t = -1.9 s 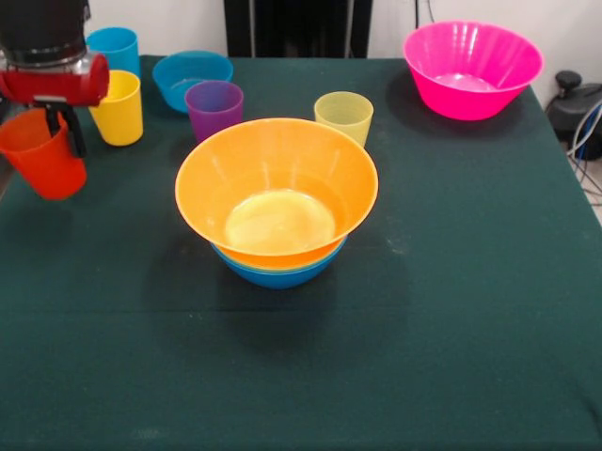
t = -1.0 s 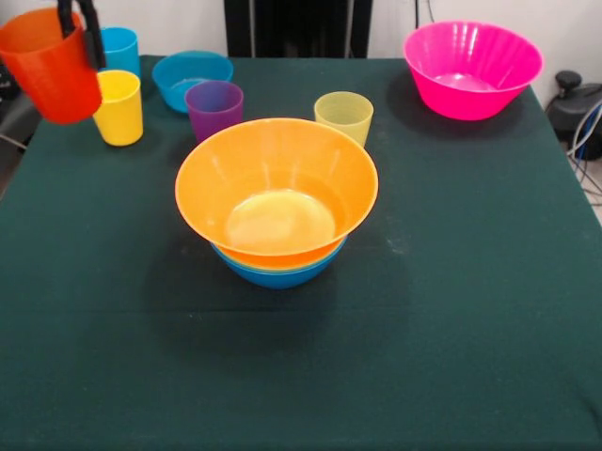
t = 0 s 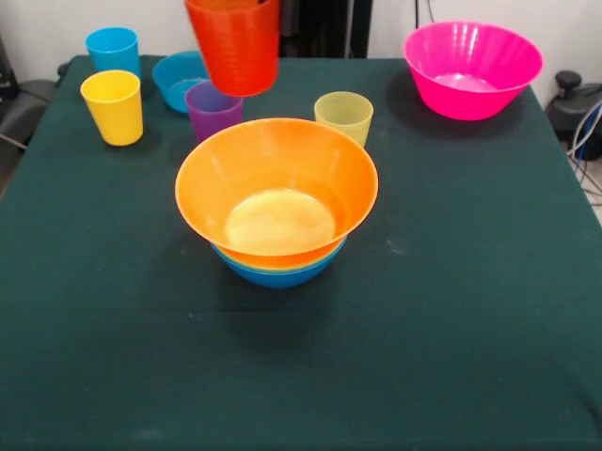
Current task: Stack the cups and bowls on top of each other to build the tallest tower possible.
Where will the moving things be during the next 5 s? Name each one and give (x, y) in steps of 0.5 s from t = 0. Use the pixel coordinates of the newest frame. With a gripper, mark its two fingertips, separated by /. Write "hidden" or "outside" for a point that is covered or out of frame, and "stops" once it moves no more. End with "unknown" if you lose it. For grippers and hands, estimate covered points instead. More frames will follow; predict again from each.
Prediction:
orange cup: (234, 34) (253, 51) (245, 93) (234, 131) (213, 147) (201, 163) (202, 173) (199, 174) (198, 173) (198, 169) (216, 167)
large orange bowl: (277, 192) (277, 192) (277, 192) (277, 192) (277, 192) (269, 187) (261, 185) (256, 186) (255, 186) (257, 187) (266, 188)
blue bowl: (277, 239) (277, 239) (277, 239) (277, 239) (277, 239) (273, 232) (269, 229) (267, 230) (267, 231) (267, 232) (272, 234)
gripper: (281, 30)/(281, 30) (300, 53)/(300, 53) (288, 101)/(288, 101) (273, 141)/(273, 141) (254, 156)/(254, 156) (241, 176)/(241, 176) (241, 189)/(241, 189) (238, 190)/(238, 190) (237, 189)/(237, 189) (231, 184)/(231, 184) (253, 182)/(253, 182)

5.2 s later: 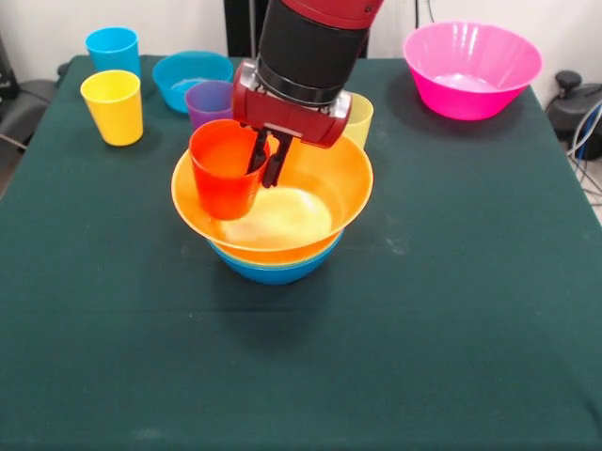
orange cup: (228, 168) (228, 167) (228, 166) (232, 166) (249, 170) (261, 172) (274, 174) (282, 176) (279, 179) (264, 183) (250, 187)
gripper: (263, 183)/(263, 183) (264, 183)/(264, 183) (263, 183)/(263, 183) (268, 182)/(268, 182) (285, 186)/(285, 186) (296, 187)/(296, 187) (315, 188)/(315, 188) (318, 190)/(318, 190) (314, 194)/(314, 194) (302, 198)/(302, 198) (283, 201)/(283, 201)

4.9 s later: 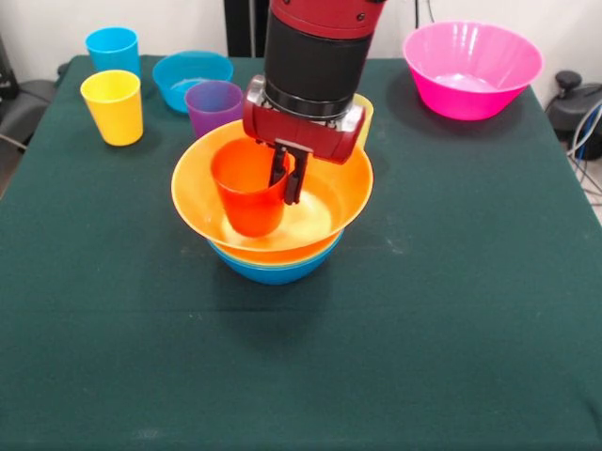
orange cup: (250, 186) (248, 190) (272, 193) (294, 195) (298, 196) (277, 200) (252, 207) (248, 210) (252, 211) (249, 211) (244, 210)
gripper: (284, 201)/(284, 201) (285, 204)/(285, 204) (310, 206)/(310, 206) (333, 209)/(333, 209) (333, 210)/(333, 210) (303, 213)/(303, 213) (283, 223)/(283, 223) (283, 225)/(283, 225) (287, 225)/(287, 225) (284, 227)/(284, 227) (276, 229)/(276, 229)

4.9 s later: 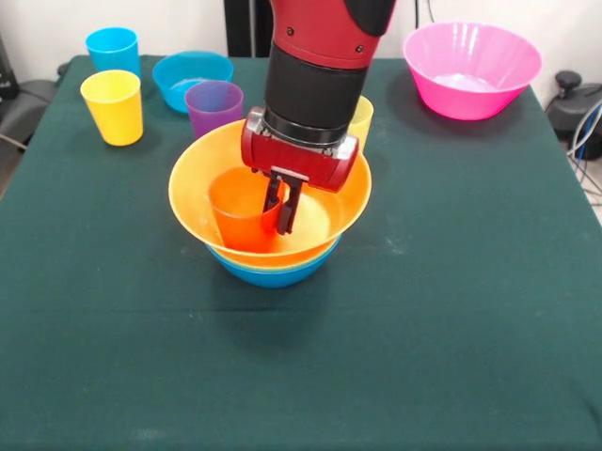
orange cup: (246, 213) (232, 196) (219, 171) (224, 162) (242, 164) (249, 165) (248, 165) (245, 172) (241, 179) (237, 188) (236, 191)
large orange bowl: (270, 191) (268, 194) (256, 192) stops
blue bowl: (273, 238) (271, 240) (260, 239) stops
gripper: (280, 231)/(280, 231) (269, 213)/(269, 213) (248, 182)/(248, 182) (255, 173)/(255, 173) (276, 176)/(276, 176) (281, 177)/(281, 177) (281, 177)/(281, 177) (278, 180)/(278, 180) (276, 190)/(276, 190) (273, 199)/(273, 199) (272, 203)/(272, 203)

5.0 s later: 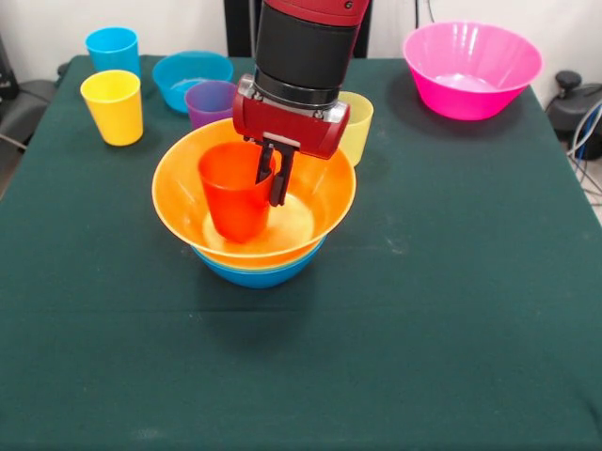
orange cup: (236, 191) (242, 210) (232, 205) stops
gripper: (272, 203)/(272, 203) (290, 210)/(252, 198) (290, 211)/(251, 199) (290, 211)/(251, 199) (290, 184)/(251, 171) (281, 145)/(239, 131) (297, 157)/(253, 142) (365, 168)/(320, 155) (385, 147)/(340, 133) (316, 146)/(269, 130) (232, 167)/(186, 147)

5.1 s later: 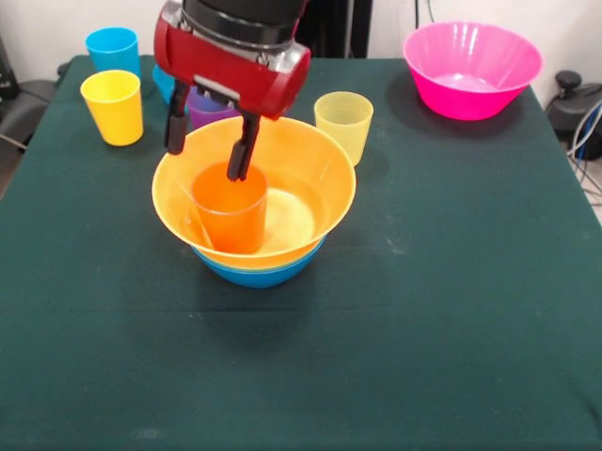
gripper: (231, 176)/(186, 156) (232, 183)/(188, 163) (145, 146)/(101, 123) (47, 94)/(5, 68) (6, 68)/outside (22, 56)/outside (65, 8)/outside outside outside outside (40, 5)/outside

